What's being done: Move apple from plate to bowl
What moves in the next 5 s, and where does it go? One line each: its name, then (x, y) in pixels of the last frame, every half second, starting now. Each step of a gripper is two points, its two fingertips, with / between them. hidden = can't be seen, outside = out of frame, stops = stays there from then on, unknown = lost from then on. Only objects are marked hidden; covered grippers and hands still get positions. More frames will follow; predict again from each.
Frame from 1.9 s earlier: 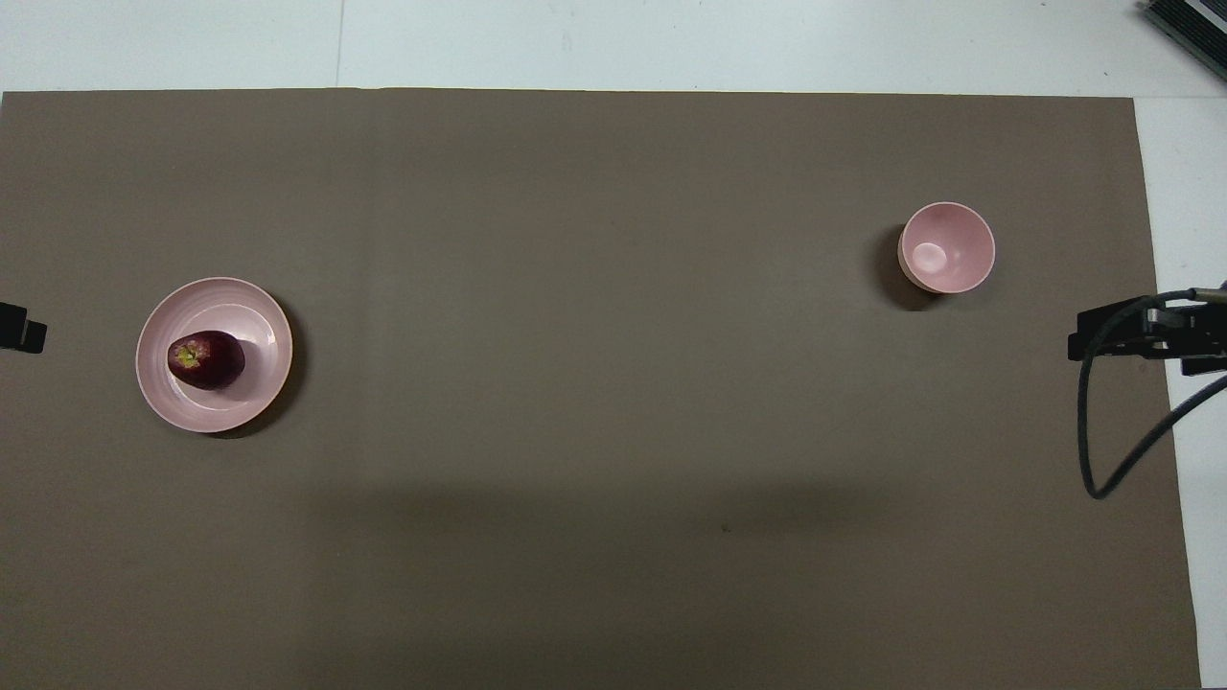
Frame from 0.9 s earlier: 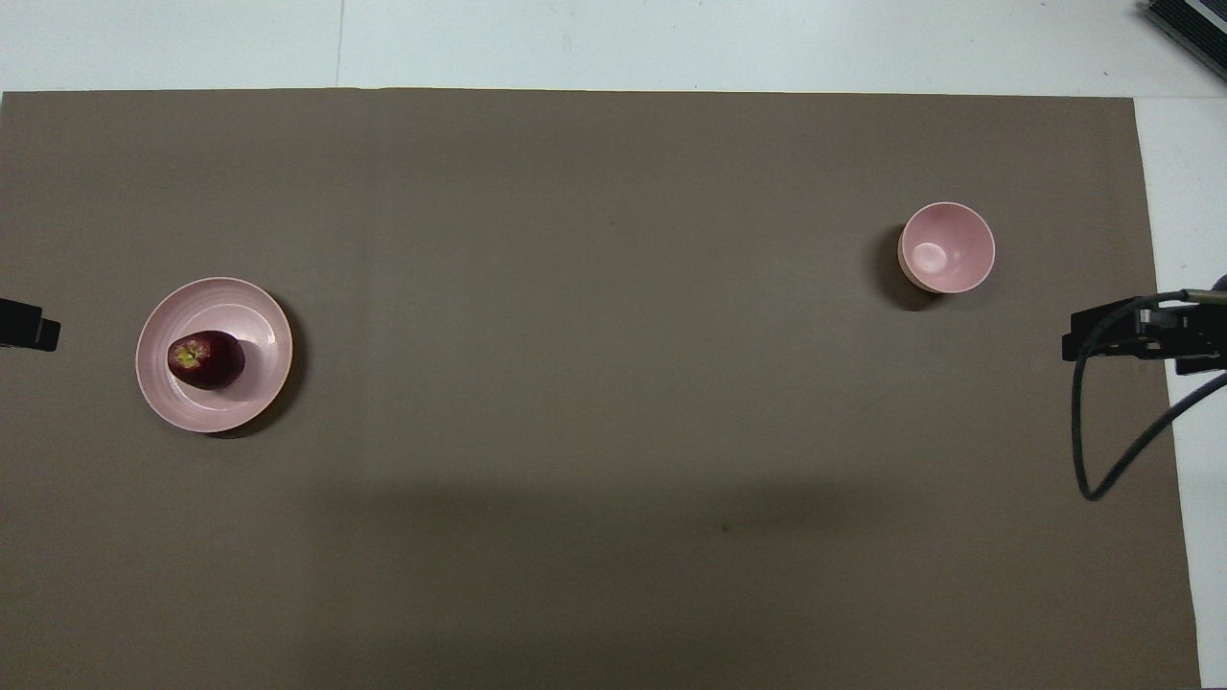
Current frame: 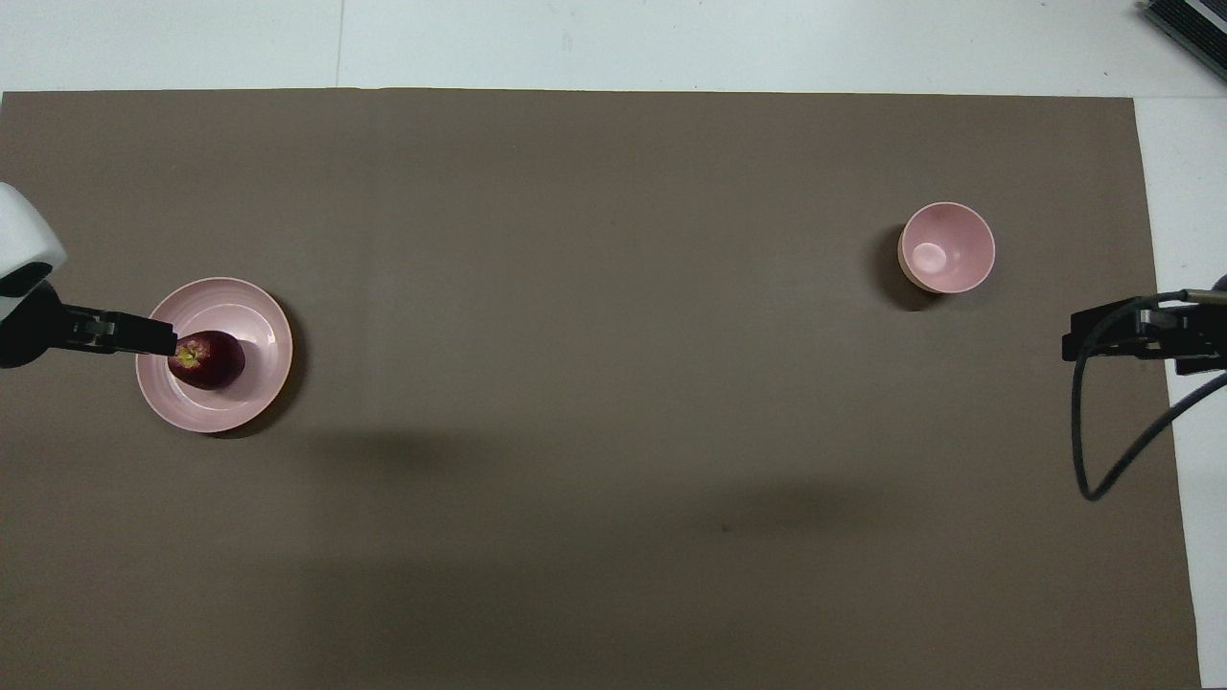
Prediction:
dark red apple: (205, 358) (205, 358) (205, 358) (206, 358) (205, 355) (197, 334) (254, 341) (374, 331) (468, 317) (503, 304) (517, 315)
robot's left gripper: (162, 341)/(67, 334) (198, 350)/(113, 345) (228, 356)/(153, 355) (228, 352)/(155, 352) (227, 363)/(171, 363) (209, 340)/(149, 339) (276, 347)/(219, 346) (404, 346)/(357, 353) (489, 311)/(449, 326) (519, 302)/(477, 317) (536, 315)/(493, 329)
robot's right gripper: (1179, 361)/(1071, 348) (1179, 361)/(1072, 348) (1117, 372)/(1017, 344) (982, 407)/(906, 340) (864, 410)/(808, 318) (806, 407)/(758, 310) (722, 376)/(694, 272) (636, 333)/(623, 241) (574, 332)/(572, 245) (543, 357)/(538, 271) (556, 362)/(540, 277)

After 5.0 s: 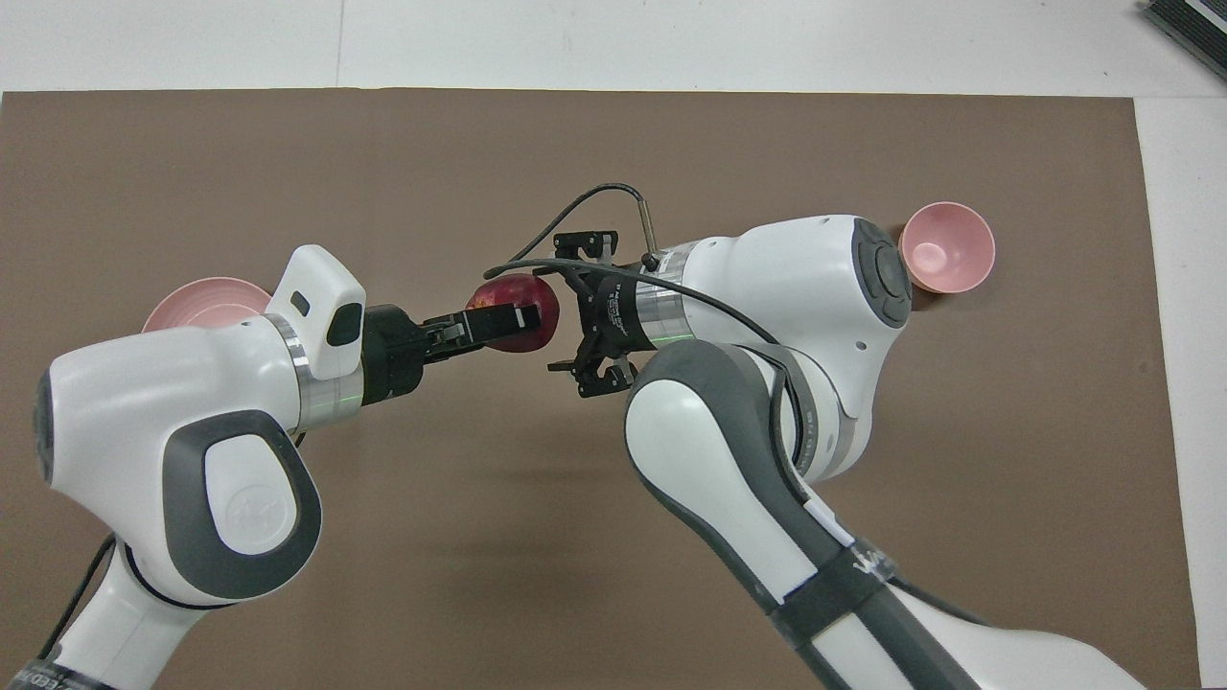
dark red apple: (514, 312) (537, 328) (539, 332) (539, 332) (610, 299) (683, 265) (760, 253) (846, 234) (916, 228) (943, 243) (935, 249)
robot's left gripper: (532, 313)/(489, 327) (559, 328)/(515, 342) (560, 327)/(516, 342) (562, 331)/(506, 349) (456, 346)/(398, 360) (286, 351)/(203, 347) (132, 304)/(22, 293) (59, 300)/outside (55, 328)/outside (44, 345)/outside (43, 344)/outside
robot's right gripper: (555, 361)/(540, 276) (545, 371)/(525, 288) (540, 363)/(523, 297) (539, 363)/(523, 298) (563, 345)/(547, 281) (684, 291)/(663, 233) (772, 265)/(734, 220) (861, 229)/(817, 198) (937, 215)/(889, 195) (960, 240)/(913, 222) (963, 243)/(904, 220)

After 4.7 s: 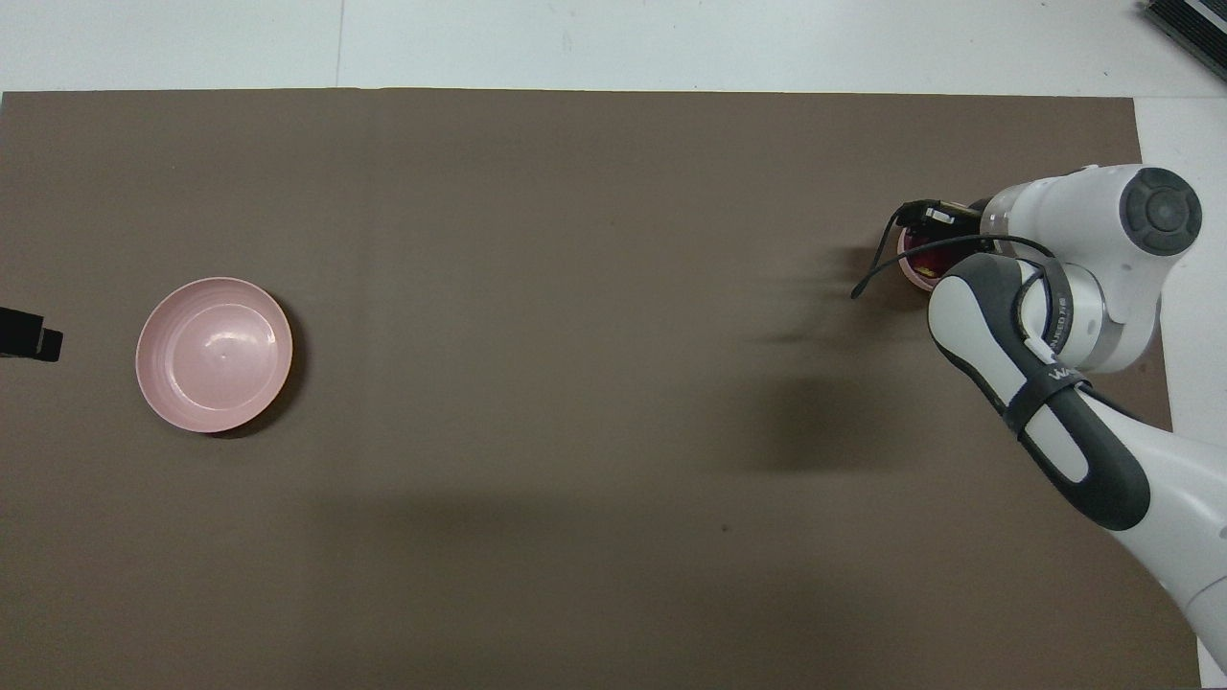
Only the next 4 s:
robot's right gripper: (954, 244)/(908, 225) (973, 237)/(912, 215) (1028, 239)/(955, 223) (1117, 285)/(1025, 269) (1186, 337)/(1078, 320) (1181, 335)/(1074, 323) (1188, 339)/(1081, 332) (1191, 325)/(1083, 318) (1192, 321)/(1083, 314)

